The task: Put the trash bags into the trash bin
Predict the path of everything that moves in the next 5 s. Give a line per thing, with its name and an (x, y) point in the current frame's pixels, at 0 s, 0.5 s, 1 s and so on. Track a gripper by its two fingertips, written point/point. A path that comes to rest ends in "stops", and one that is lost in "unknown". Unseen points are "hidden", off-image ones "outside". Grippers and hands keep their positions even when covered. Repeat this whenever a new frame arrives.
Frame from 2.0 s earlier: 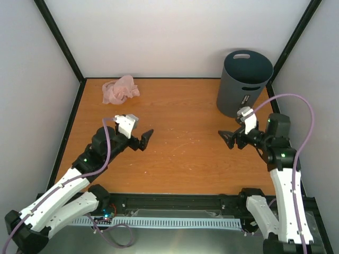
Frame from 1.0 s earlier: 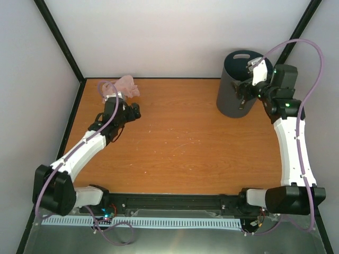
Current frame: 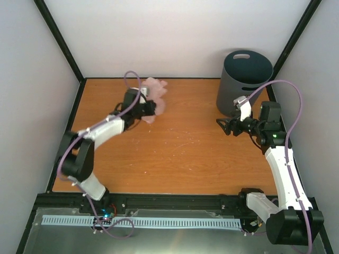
pink plastic trash bag: (153, 98) (182, 126) (183, 135) (183, 135) (183, 120) (182, 130) (188, 137) (195, 142) (194, 144) (197, 148) (197, 149)
robot's left gripper: (156, 105)/(156, 105) (168, 132)/(171, 132) (155, 135)/(165, 137) (159, 129)/(168, 128) (165, 112)/(165, 112) (159, 108)/(159, 108) (170, 131)/(170, 131) (183, 135)/(183, 135) (183, 138)/(183, 138) (178, 133)/(184, 142) (161, 138)/(172, 146)
robot's right gripper: (217, 120)/(230, 112) (216, 136)/(227, 122) (212, 143)/(222, 128) (195, 139)/(204, 126) (201, 123)/(202, 122) (208, 135)/(217, 125) (204, 138)/(215, 123) (196, 142)/(202, 125) (196, 143)/(203, 125) (191, 127)/(191, 126) (207, 133)/(208, 132)

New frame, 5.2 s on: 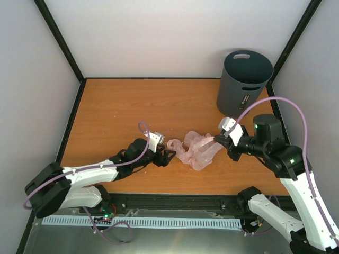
pink plastic trash bag: (197, 149) (200, 143) (200, 144) (200, 141) (190, 106) (183, 92) (185, 137) stops
robot's left gripper: (165, 147)/(176, 153) (171, 151)/(179, 153) (175, 148)/(179, 150) (177, 146)/(177, 146) (158, 68)/(158, 68) (162, 160)/(162, 160) (163, 142)/(163, 142) (164, 143)/(164, 143) (164, 145)/(164, 145) (155, 159)/(155, 159) (151, 157)/(161, 160)
robot's right gripper: (215, 138)/(215, 138) (219, 141)/(219, 140) (218, 140)/(218, 140) (217, 135)/(218, 135) (229, 60)/(229, 60) (211, 135)/(211, 135) (212, 147)/(217, 139) (216, 169)/(219, 148) (211, 158)/(214, 146) (223, 140)/(223, 140) (223, 141)/(223, 140)

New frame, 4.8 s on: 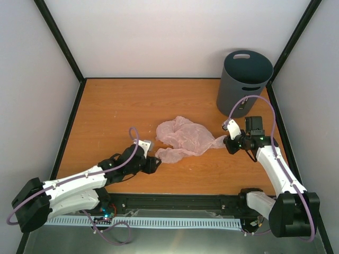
pink plastic trash bag: (186, 139) (186, 139) (193, 115) (206, 64) (191, 130) (192, 126) (189, 124) (188, 126) (193, 132) (182, 56) (171, 72)
robot's left gripper: (152, 159)/(161, 161) (156, 154)/(164, 156) (167, 105)/(167, 105) (173, 112)/(173, 112) (157, 128)/(157, 128) (158, 99)/(158, 99) (131, 70)/(131, 70) (151, 127)/(151, 127) (159, 112)/(159, 112) (129, 25)/(129, 25) (156, 130)/(156, 130)
robot's right gripper: (223, 141)/(223, 140) (222, 140)/(223, 140) (225, 86)/(226, 85) (231, 94)/(232, 93) (220, 134)/(221, 133) (222, 89)/(222, 89) (249, 72)/(250, 71) (226, 127)/(227, 127) (221, 106)/(221, 106) (239, 27)/(239, 27) (201, 116)/(201, 115)

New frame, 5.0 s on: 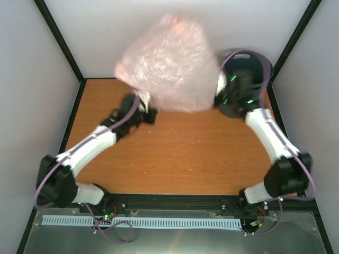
pink plastic trash bag: (170, 68) (176, 108) (181, 129) (181, 132) (182, 133) (181, 133) (173, 134) (166, 136) (158, 138) stops
dark grey trash bin: (244, 83) (244, 83) (244, 83) (244, 83) (244, 83) (242, 87) (227, 106) (217, 113) (209, 120) stops
robot's left gripper: (157, 111)/(157, 111) (147, 128)/(147, 128) (144, 132)/(144, 132) (142, 132)/(142, 132) (142, 133)/(142, 133) (142, 133)/(142, 133) (135, 130)/(135, 130) (129, 128)/(129, 128) (125, 128)/(125, 128) (124, 127)/(124, 127) (122, 126)/(122, 126)
robot's right gripper: (204, 90)/(204, 89) (204, 129)/(208, 124) (211, 114)/(227, 96) (229, 69)/(246, 58) (225, 80)/(234, 74) (226, 85)/(227, 84) (213, 109)/(213, 108) (203, 123)/(204, 122) (196, 131)/(197, 128) (199, 144)/(203, 128) (195, 182)/(192, 162)

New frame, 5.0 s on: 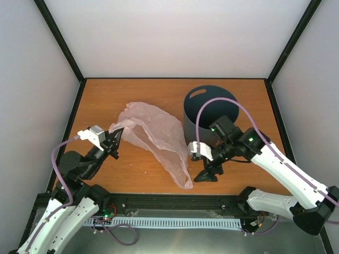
pink plastic trash bag: (157, 138) (153, 134) (121, 91) (145, 69) (150, 132) (146, 121) (138, 58) (144, 80) (150, 139) (158, 97) (216, 66)
dark grey trash bin: (210, 120) (210, 120) (210, 120) (208, 120) (210, 115) (209, 115) (209, 115) (211, 114) stops
robot's left gripper: (122, 126)/(122, 126) (121, 124)/(121, 124) (79, 68)/(79, 68) (135, 122)/(135, 122) (127, 117)/(127, 117) (126, 87)/(126, 87) (86, 45)/(86, 45) (134, 116)/(134, 116) (130, 103)/(130, 103) (133, 56)/(133, 56) (177, 23)/(177, 23)
robot's right gripper: (195, 181)/(193, 161) (183, 175)/(184, 166) (166, 58)/(167, 57) (169, 128)/(169, 127) (175, 140)/(175, 139) (164, 96)/(164, 96) (197, 47)/(197, 46) (169, 122)/(169, 121) (173, 113)/(173, 112) (198, 50)/(199, 50) (250, 12)/(251, 11)

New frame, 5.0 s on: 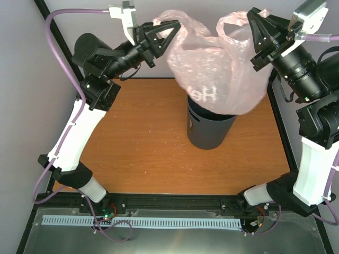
pink plastic trash bag: (218, 66) (229, 68) (214, 77) (216, 67) (214, 71) (216, 69) (221, 70) (218, 69) (215, 68) (209, 67) (215, 68)
robot's left gripper: (179, 24)/(179, 24) (184, 25)/(184, 25) (180, 31)/(180, 31) (178, 36)/(178, 36) (176, 43)/(176, 43) (177, 38)/(177, 38) (195, 45)/(195, 45) (188, 39)/(188, 39) (185, 39)/(185, 39) (179, 35)/(179, 35) (180, 37)/(180, 37)
robot's right gripper: (252, 12)/(253, 11) (248, 17)/(249, 16) (228, 23)/(239, 17) (230, 69)/(256, 53) (240, 96)/(266, 88) (269, 70)/(286, 71) (264, 82)/(276, 81) (257, 85)/(266, 84) (233, 91)/(240, 88) (215, 89)/(222, 84) (249, 88)/(258, 85)

